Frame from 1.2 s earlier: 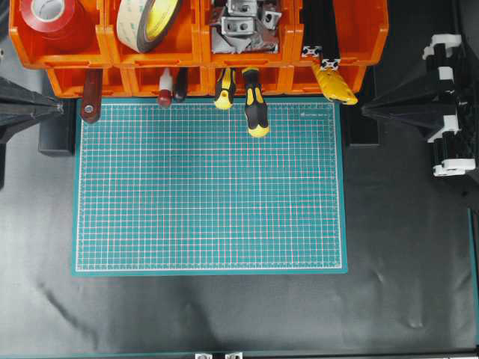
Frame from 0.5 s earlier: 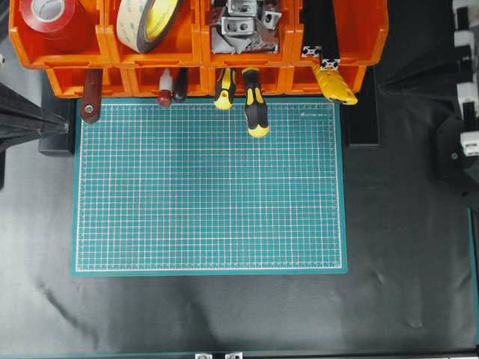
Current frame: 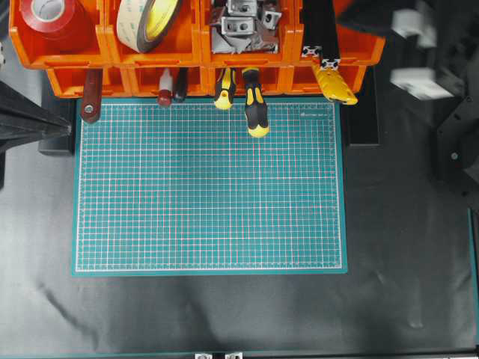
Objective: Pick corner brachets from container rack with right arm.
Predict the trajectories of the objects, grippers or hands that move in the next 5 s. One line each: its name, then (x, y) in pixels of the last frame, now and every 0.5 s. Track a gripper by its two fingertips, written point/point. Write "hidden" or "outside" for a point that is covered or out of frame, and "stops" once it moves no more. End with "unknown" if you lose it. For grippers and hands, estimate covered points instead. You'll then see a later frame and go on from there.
silver corner bracket: (238, 26) (238, 26) (238, 26) (237, 26) (234, 23) (231, 19) (229, 20) (266, 107) (291, 210) (257, 236) hidden
silver corner bracket: (242, 7) (242, 7) (242, 7) (242, 7) (240, 6) (237, 4) (234, 4) (271, 86) (291, 192) (261, 223) (242, 215)
silver corner bracket: hidden hidden hidden hidden hidden hidden hidden (299, 119) (293, 174) (257, 214) (236, 206)
left gripper: (71, 127)/(71, 132) (73, 128)/(73, 133) (72, 128)/(72, 133) (72, 128)/(72, 132) (71, 127)/(71, 131) (69, 125)/(69, 130) (66, 123)/(66, 128) (57, 121)/(57, 126) (40, 116)/(40, 121) (31, 114)/(31, 120) (30, 114)/(30, 120)
right gripper: (338, 16)/(338, 22) (278, 16)/(277, 24) (249, 2)/(245, 22) (237, 0)/(231, 27) (234, 0)/(228, 26) (234, 0)/(228, 20) (237, 0)/(231, 21) (269, 63)/(267, 109) (283, 163)/(289, 212) (248, 206)/(255, 240) (228, 200)/(236, 233)

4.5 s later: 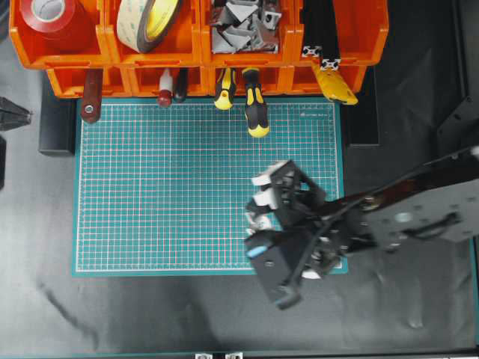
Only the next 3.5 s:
silver corner bracket: (254, 235) hidden hidden hidden (228, 219) stops
silver corner bracket: (259, 223) (241, 214) (223, 206) stops
silver corner bracket: (254, 214) (235, 206) (216, 197) (225, 188) stops
left gripper: (31, 114)/(31, 120) (30, 114)/(30, 120) (28, 114)/(28, 120) (28, 114)/(28, 120) (28, 116)/(28, 121) (12, 114)/(12, 120) (6, 117)/(6, 122) (6, 118)/(6, 123)
right gripper: (246, 206)/(253, 239) (227, 199)/(235, 233) (207, 192)/(217, 226) (207, 185)/(217, 229) (253, 175)/(265, 221) (320, 141)/(328, 192) (376, 103)/(385, 160) (409, 84)/(417, 143)

